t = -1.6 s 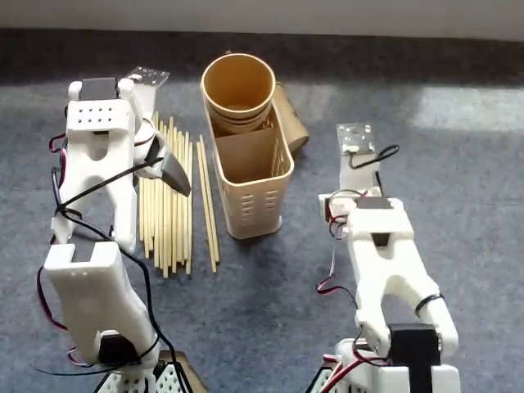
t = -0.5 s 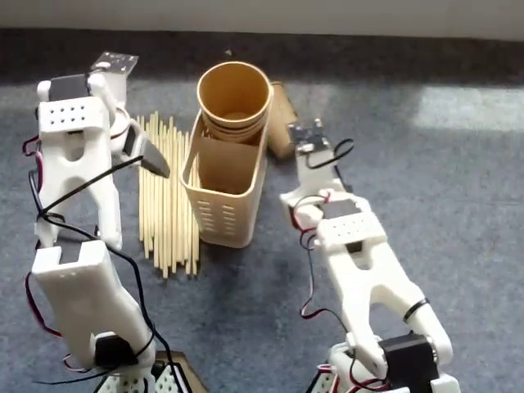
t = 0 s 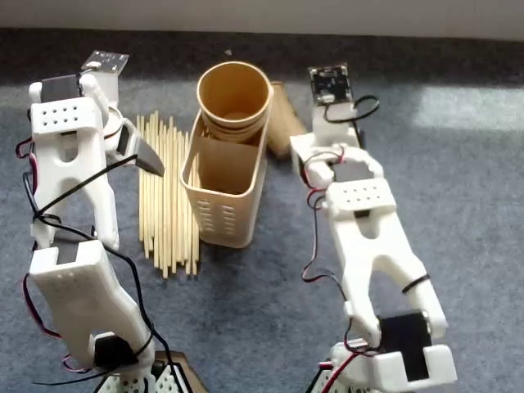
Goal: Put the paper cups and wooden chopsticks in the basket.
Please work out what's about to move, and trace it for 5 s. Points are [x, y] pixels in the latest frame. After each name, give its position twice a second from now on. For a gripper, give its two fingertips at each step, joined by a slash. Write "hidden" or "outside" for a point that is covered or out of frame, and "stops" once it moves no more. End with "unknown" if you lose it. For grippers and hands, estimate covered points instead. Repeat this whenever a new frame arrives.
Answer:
stack of paper cups: [234, 104] [234, 104] [234, 104] [231, 103] [226, 102] [228, 102] [228, 102] [225, 100] [222, 100] [215, 99] [225, 101]
left gripper: [97, 170]/[162, 175] [96, 170]/[160, 175] [94, 170]/[159, 175] [93, 170]/[157, 175] [92, 170]/[156, 175] [84, 170]/[148, 175] [83, 171]/[147, 177] [82, 170]/[146, 176] [78, 171]/[141, 178] [81, 175]/[146, 184] [97, 183]/[162, 193]
right gripper: [324, 151]/[337, 150] [311, 154]/[327, 151] [298, 156]/[317, 152] [291, 153]/[311, 148] [288, 147]/[308, 142] [292, 161]/[310, 157] [321, 155]/[338, 152] [298, 142]/[315, 138] [286, 133]/[304, 128] [300, 129]/[318, 124] [381, 194]/[399, 195]

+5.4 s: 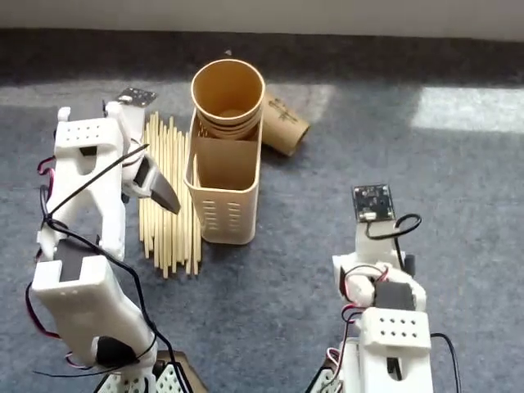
pile of wooden chopsticks: [168, 195] [167, 195] [161, 193] [148, 186] [169, 198] [169, 198] [169, 198] [162, 195] stops
wooden chopstick: [166, 195] [165, 195] [157, 192] [142, 180] [165, 187] [164, 188] [164, 188] [153, 175] [149, 151] [156, 66] [160, 48]
wooden chopstick: [156, 188] [156, 189] [151, 187] [139, 178] [161, 187] [161, 188] [161, 188] [150, 174] [146, 150] [153, 64] [158, 45]
wooden chopstick: [174, 199] [173, 199] [164, 195] [146, 183] [169, 196] [169, 198] [169, 198] [154, 179] [149, 157] [161, 115] [151, 115]
wooden chopstick: [151, 184] [151, 185] [147, 185] [139, 181] [161, 192] [159, 192] [159, 192] [153, 190] stops
wooden chopstick: [147, 187] [146, 187] [143, 185] [136, 178] [156, 188] [154, 188] [154, 188] [148, 183] stops
wooden chopstick: [161, 195] [161, 195] [156, 192] [144, 184] [167, 198] stops
left gripper: [117, 199]/[178, 213] [122, 199]/[180, 211] [126, 199]/[173, 210] [131, 191]/[148, 195] [152, 206]/[173, 214] [148, 187]/[183, 196] [151, 185]/[191, 201] [147, 176]/[161, 183] [144, 147]/[156, 154] [146, 56]/[159, 60] [154, 24]/[167, 27]

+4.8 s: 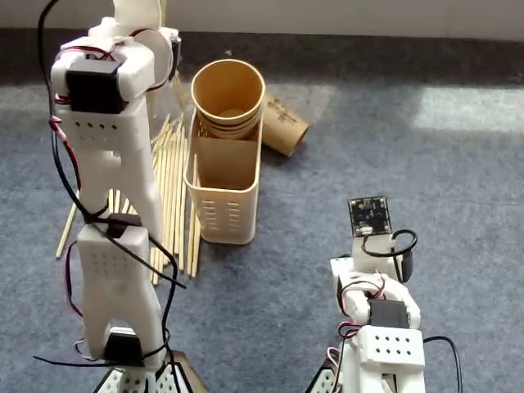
wooden chopstick: [158, 53] [164, 41] [207, 61] [230, 98] [239, 146] [241, 156] stops
wooden chopstick: [156, 51] [161, 37] [203, 53] [226, 84] [237, 125] [239, 134] [239, 135] [189, 154] [105, 186] [72, 196] [72, 196]
wooden chopstick: [170, 78] [123, 170] [122, 208] [122, 223] [122, 223] [122, 223] [122, 223] [121, 222] [120, 221] [119, 218] [117, 214]
left gripper: [150, 39]/[162, 43] [161, 2]/[174, 4] [201, 29]/[215, 32] [212, 38]/[230, 43] [202, 35]/[228, 41] [177, 79]/[203, 86] [149, 135]/[173, 141] [122, 167]/[144, 174] [96, 183]/[116, 190] [79, 201]/[99, 211] [83, 199]/[102, 213]

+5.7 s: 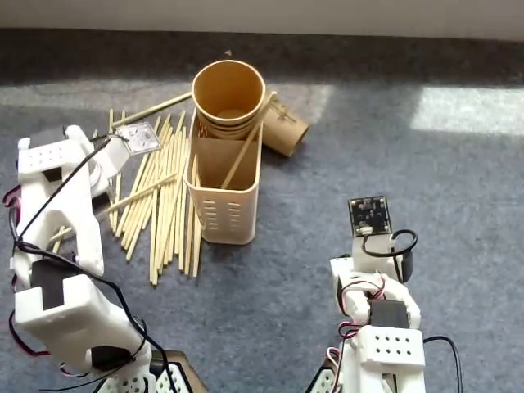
pile of wooden chopsticks: [159, 192] [159, 192] [160, 201] stops
wooden chopstick: [115, 207] [112, 204] [121, 185] [130, 145] [158, 80] [189, 73] [224, 81] [239, 99] [238, 188] [265, 242] [265, 242]
wooden chopstick: [151, 190] [151, 190] [155, 196] stops
wooden chopstick: [163, 198] [163, 198] [162, 205] stops
left gripper: [88, 197]/[106, 216] [100, 203]/[119, 226] [110, 188]/[121, 202] [118, 152]/[125, 157] [150, 90]/[160, 94] [172, 116]/[184, 120] [199, 123]/[214, 128] [190, 117]/[214, 123] [88, 104]/[120, 100] [63, 141]/[94, 145] [142, 186]/[172, 204]

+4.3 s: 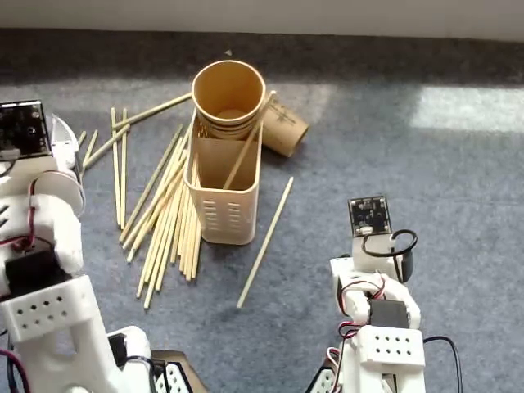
pile of wooden chopsticks: [161, 207] [161, 207] [158, 200] [148, 189] [146, 187] [146, 187] [146, 189] stops
wooden chopstick: [158, 201] [158, 201] [155, 195] [138, 169] [136, 120] [160, 88] [214, 120] [248, 167] [247, 164] [247, 162] [246, 159]
wooden chopstick: [151, 183] [151, 183] [153, 181] [145, 154] [140, 94] [160, 50] [203, 45] [222, 54] [236, 78] [249, 101] [243, 156]
wooden chopstick: [162, 209] [162, 209] [158, 202] [143, 186] [139, 182] stops
left gripper: [25, 120]/[54, 115] [121, 174]/[153, 190] [147, 187]/[169, 201] [132, 165]/[146, 174] [130, 101]/[143, 106] [156, 44]/[170, 47] [201, 23]/[217, 26] [217, 21]/[233, 24] [220, 25]/[239, 28] [223, 29]/[244, 33] [224, 32]/[246, 35]

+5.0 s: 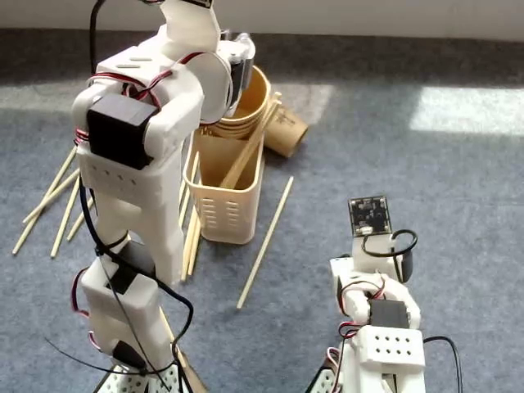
pile of wooden chopsticks: [147, 192] [147, 192] [147, 192] [148, 192] [149, 193] [151, 197] [157, 201] [161, 202] stops
wooden chopstick: [139, 182] [139, 182] [139, 182] [140, 180] [139, 161] [154, 104] [192, 56] [215, 58] [222, 71] [228, 84] [229, 91]
left gripper: [224, 32]/[246, 35] [23, 66]/[51, 62] [85, 134]/[112, 144] [129, 173]/[149, 188] [136, 156]/[147, 166] [152, 92]/[164, 99] [196, 23]/[210, 27] [217, 11]/[234, 14] [214, 8]/[231, 11] [211, 4]/[228, 8] [200, 1]/[217, 6]

